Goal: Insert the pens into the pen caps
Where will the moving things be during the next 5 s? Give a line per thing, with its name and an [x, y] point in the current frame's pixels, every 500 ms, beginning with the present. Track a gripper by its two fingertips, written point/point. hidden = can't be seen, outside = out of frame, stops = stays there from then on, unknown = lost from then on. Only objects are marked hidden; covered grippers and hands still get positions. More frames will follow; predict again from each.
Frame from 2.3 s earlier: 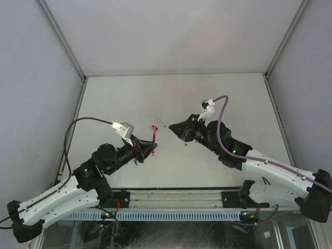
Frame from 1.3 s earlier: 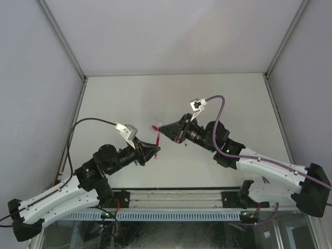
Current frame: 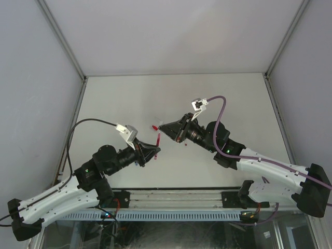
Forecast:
clear pen cap: [160, 126] [160, 126] [159, 129] [159, 130] [159, 132] [158, 132] [157, 131] [157, 131] [159, 133] [161, 135] [161, 136]
robot's right gripper: [160, 127]/[160, 127] [160, 128]/[160, 128] [158, 131]/[159, 131] [158, 133]/[159, 132] [158, 133]/[159, 133] [158, 134]/[158, 133] [155, 137]/[158, 135] [164, 133]/[169, 128] [164, 130]/[168, 123] [156, 133]/[159, 127] [155, 133]/[156, 132]

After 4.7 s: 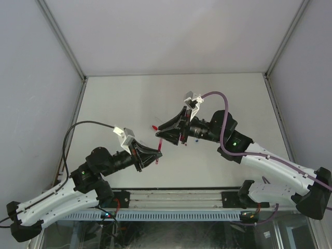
red pen: [159, 150] [158, 150] [155, 151] [153, 152] [153, 155] stops
clear pen cap: [161, 135] [161, 136] [157, 137] [154, 138] [154, 141] [155, 143] stops
robot's left gripper: [161, 153]/[161, 154] [160, 153]/[161, 154] [157, 153]/[158, 154] [154, 154]/[155, 155] [154, 157]/[154, 158] [153, 159]/[154, 160] stops
robot's right gripper: [156, 133]/[158, 129] [155, 133]/[155, 133] [150, 135]/[151, 134] [148, 136]/[148, 136] [148, 140]/[148, 139] [149, 142]/[149, 142] [151, 141]/[151, 141] stops

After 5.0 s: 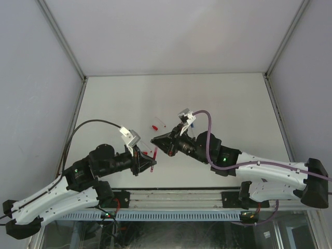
red pen: [154, 158] [155, 157] [155, 157] [155, 158] [156, 154] [157, 144] [156, 141] stops
clear pen cap: [157, 144] [157, 143] [156, 143] [158, 144] [159, 140] [158, 130] [155, 126] stops
robot's left gripper: [155, 159]/[155, 160] [155, 160]/[155, 160] [155, 158]/[155, 159] [154, 160]/[155, 160] [156, 158]/[157, 159] [159, 145]/[160, 146] [157, 142]/[158, 143] [157, 142]/[157, 142] [156, 141]/[156, 141] [158, 142]/[158, 142] [158, 143]/[159, 143]
robot's right gripper: [152, 142]/[153, 142] [152, 143]/[152, 142] [151, 141]/[152, 141] [154, 143]/[154, 143] [156, 139]/[156, 139] [157, 138]/[164, 132] [169, 137]/[179, 131] [170, 146]/[182, 140] [163, 148]/[170, 143] [158, 143]/[163, 139] [158, 139]/[161, 136]

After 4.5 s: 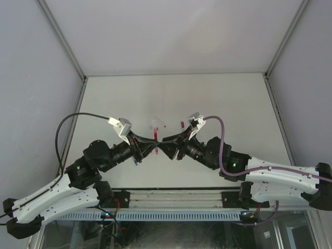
red pen: [156, 140] [157, 141] [158, 141] [162, 139] [172, 133] [172, 134] [172, 135] [173, 137] stops
clear pen cap: [155, 125] [155, 126] [157, 127] [161, 124] [172, 118] hidden hidden hidden hidden hidden hidden
robot's left gripper: [158, 142]/[158, 142] [159, 143]/[159, 143] [159, 144]/[160, 144] [153, 139]/[161, 147] [133, 132]/[146, 136] [117, 133]/[132, 136] [111, 135]/[127, 138] stops
robot's right gripper: [158, 143]/[162, 139] [158, 138]/[161, 136] [155, 137]/[156, 136] [159, 133]/[159, 133] [172, 127]/[172, 127] [173, 128]/[173, 128] [168, 129]/[168, 129] [173, 131]/[173, 131] [175, 133]/[176, 133] [174, 133]/[176, 133] [172, 131]/[176, 131]

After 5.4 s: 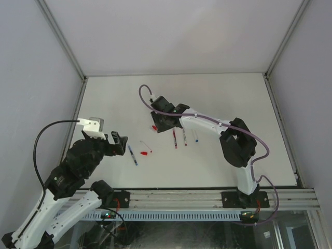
blue pen: [133, 156] [133, 156] [133, 156] [133, 156] [133, 156] [133, 155] [134, 154] [135, 151] [134, 141] [134, 138] [132, 136]
robot's left gripper: [108, 135]/[126, 137] [88, 139]/[107, 136] [78, 144]/[95, 139] [76, 145]/[94, 139] [76, 145]/[94, 139] [76, 145]/[94, 139] [76, 146]/[93, 139] [83, 143]/[101, 138] [97, 139]/[113, 136] [112, 138]/[126, 136] [125, 138]/[135, 136]
robot's right gripper: [158, 129]/[163, 128] [146, 143]/[150, 141] [131, 157]/[135, 155] [132, 162]/[136, 161] [131, 161]/[135, 159] [134, 161]/[137, 159] [137, 161]/[137, 161] [144, 163]/[144, 163] [139, 149]/[139, 149] [136, 145]/[136, 145] [136, 146]/[136, 146]

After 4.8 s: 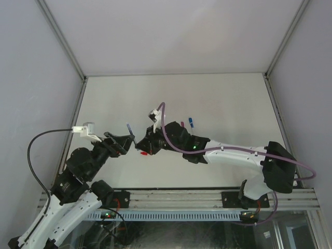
blue pen: [133, 137] [132, 134] [132, 133] [129, 134] [122, 135] [118, 137] [112, 136] [109, 136] stops
robot's left gripper: [122, 137]/[133, 135] [129, 137]/[135, 136] [135, 136]/[136, 136] [134, 136]/[134, 136] [124, 138]/[124, 138] [120, 140]/[120, 140] [115, 138]/[115, 138] [111, 139]/[111, 139] stops
robot's right gripper: [136, 146]/[136, 146] [135, 143]/[135, 143] [135, 144]/[135, 144] [137, 142]/[139, 140] [148, 135]/[157, 131] [149, 132]/[165, 125] [145, 130]/[159, 122] [144, 131]/[154, 126] [143, 128]/[151, 124] [146, 128]/[151, 126] [149, 128]/[153, 127]

